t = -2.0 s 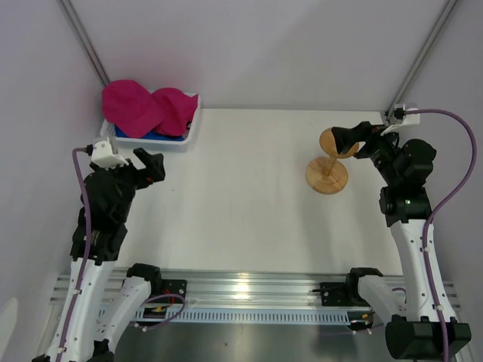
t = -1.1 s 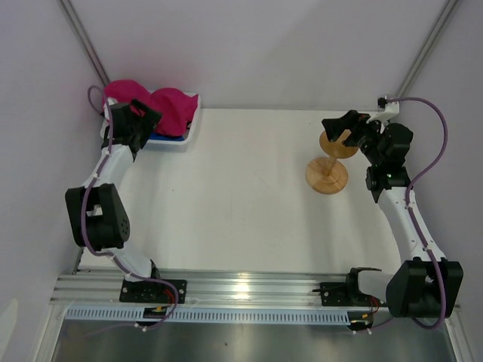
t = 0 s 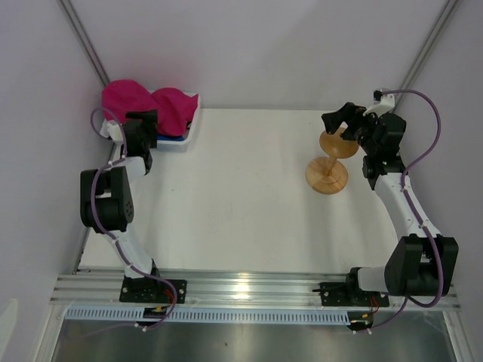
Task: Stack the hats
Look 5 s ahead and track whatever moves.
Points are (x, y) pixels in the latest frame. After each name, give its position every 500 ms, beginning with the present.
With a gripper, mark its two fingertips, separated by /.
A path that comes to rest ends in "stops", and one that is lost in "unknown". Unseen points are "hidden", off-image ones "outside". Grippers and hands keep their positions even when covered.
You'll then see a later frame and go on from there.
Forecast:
pink cap: (172, 112) (172, 112) (172, 112) (172, 112) (172, 112) (172, 112) (173, 111) (188, 107) (244, 119) (248, 121) (249, 121)
pink cap: (131, 108) (125, 102) (126, 103) (129, 106) (130, 108) (130, 108) (131, 106) (142, 90) (170, 66) (148, 89) (140, 108)
blue cap: (149, 125) (149, 125) (149, 125) (149, 125) (149, 125) (149, 125) (149, 125) (155, 118) (188, 100) (166, 116) (151, 122)
robot's left gripper: (155, 131)/(155, 111) (149, 117)/(149, 113) (143, 102)/(143, 102) (151, 96)/(157, 85) (116, 114)/(126, 93) (116, 113)/(132, 99) (126, 107)/(126, 107) (135, 81)/(135, 81) (165, 64)/(165, 64) (145, 83)/(146, 83) (140, 77)/(166, 71)
robot's right gripper: (324, 115)/(345, 118) (318, 111)/(339, 115) (319, 112)/(340, 115) (339, 116)/(364, 119) (333, 124)/(355, 128) (324, 126)/(345, 131) (323, 121)/(343, 127) (328, 119)/(349, 126) (351, 127)/(374, 137) (322, 137)/(344, 140) (308, 138)/(329, 139)

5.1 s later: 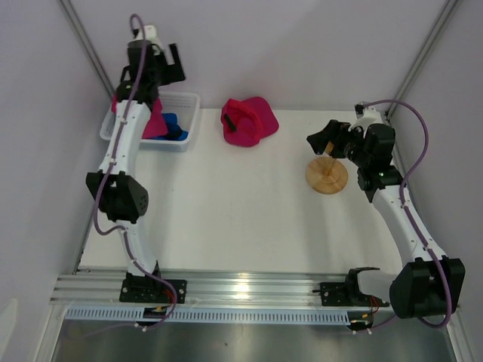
pink cap: (249, 121) (249, 121) (249, 121) (249, 122) (249, 123) (212, 127) (228, 140) (212, 152) (224, 147) (280, 153) (331, 138)
robot's left gripper: (155, 74)/(181, 69) (220, 103)/(243, 100) (221, 126)/(240, 121) (214, 126)/(226, 120) (224, 127)/(224, 127) (220, 100)/(220, 100) (223, 123)/(223, 123) (219, 125)/(219, 125) (217, 122)/(217, 122) (207, 127)/(226, 122) (222, 139)/(240, 134)
robot's right gripper: (308, 137)/(330, 138) (327, 133)/(353, 136) (328, 134)/(354, 135) (325, 133)/(351, 133) (310, 136)/(334, 131) (260, 164)/(278, 143) (229, 175)/(244, 150) (220, 180)/(239, 157) (228, 165)/(228, 165) (301, 127)/(301, 127) (354, 129)/(354, 129)

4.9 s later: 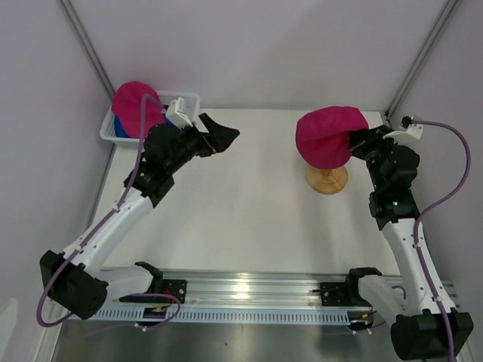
pink cap: (330, 136) (338, 148) (339, 156) stops
robot's left gripper: (219, 136)/(237, 131) (251, 152)/(271, 149) (275, 149)/(294, 147) (289, 147)/(306, 146) (299, 132)/(317, 131) (294, 150)/(309, 149) (282, 163)/(297, 163) (279, 139)/(297, 138) (297, 141)/(315, 141) (295, 151)/(311, 151) (286, 159)/(304, 159)
robot's right gripper: (352, 127)/(352, 127) (369, 139)/(369, 139) (358, 139)/(373, 156) (355, 130)/(372, 144) (351, 136)/(369, 150) (358, 135)/(377, 149) (361, 139)/(381, 155) (370, 152)/(388, 169) stops

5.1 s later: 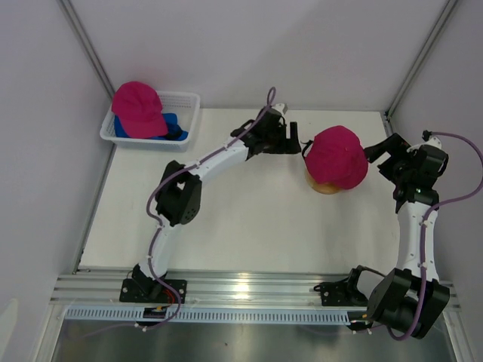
pink cap: (139, 111) (139, 111) (140, 111) (141, 111) (143, 112) (142, 108) (142, 86) (193, 74) (249, 97) (266, 117) (235, 100)
robot's left gripper: (280, 150)/(300, 150) (199, 89)/(222, 83) (133, 119)/(154, 108) (116, 109)/(135, 100) (131, 112)/(140, 108) (138, 107)/(138, 107) (131, 70)/(131, 70) (188, 52)/(188, 52) (263, 81)/(263, 81) (265, 103)/(265, 103) (229, 82)/(229, 82)
robot's right gripper: (366, 149)/(384, 165) (357, 130)/(379, 138) (322, 133)/(344, 137) (316, 129)/(338, 133) (319, 125)/(342, 130) (330, 129)/(355, 135) (334, 141)/(358, 148) (329, 148)/(352, 156) (325, 143)/(344, 152) (306, 140)/(322, 144) (261, 168)/(284, 150)

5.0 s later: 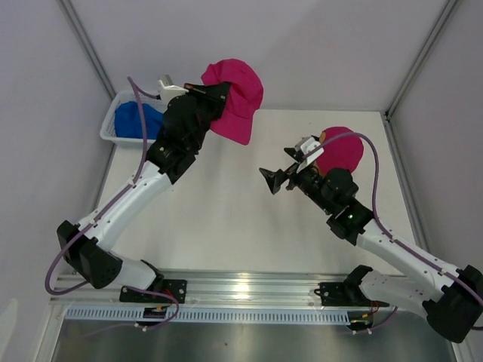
pink cap: (232, 99) (221, 111) (225, 113) (249, 116) (251, 125) (248, 135) (246, 135) (264, 119) (271, 89) (288, 98) (297, 102)
robot's left gripper: (228, 83)/(228, 83) (217, 95)/(217, 95) (202, 102)/(202, 102) (198, 109)/(209, 91) (216, 87)/(230, 92) (233, 104)/(246, 119) (245, 118)/(245, 118) (258, 90)/(258, 90) (269, 64)/(269, 64) (293, 75)/(293, 75) (298, 77)/(298, 77)
robot's right gripper: (260, 167)/(284, 149) (224, 168)/(243, 144) (235, 137)/(235, 137) (287, 132)/(287, 132) (286, 136)/(286, 136) (283, 136)/(283, 136) (283, 135)/(283, 135) (295, 131)/(323, 111) (340, 144)/(366, 150) (330, 138)/(343, 145) (336, 120)/(344, 129)

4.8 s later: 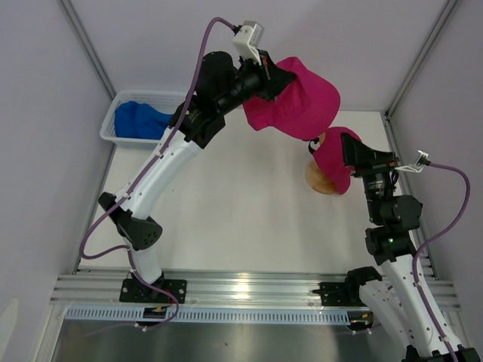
pink cap: (293, 100) (304, 106) (344, 123) (341, 149) (342, 156) (339, 158) stops
robot's left gripper: (294, 75)/(294, 75) (309, 87)/(309, 87) (313, 101)/(318, 104) (285, 110)/(298, 113) (273, 121)/(284, 122) (278, 130)/(287, 132) (280, 135)/(289, 137) (282, 143)/(290, 144) (291, 149)/(297, 149) (293, 149)/(298, 148) (295, 146)/(300, 145)
robot's right gripper: (343, 131)/(351, 138) (340, 117)/(342, 120) (383, 126)/(383, 126) (378, 154)/(378, 154) (379, 171)/(379, 171) (369, 177)/(369, 177) (368, 175)/(369, 181) (377, 151)/(390, 168) (338, 124)/(359, 133) (353, 130)/(356, 131) (357, 132)/(357, 132)

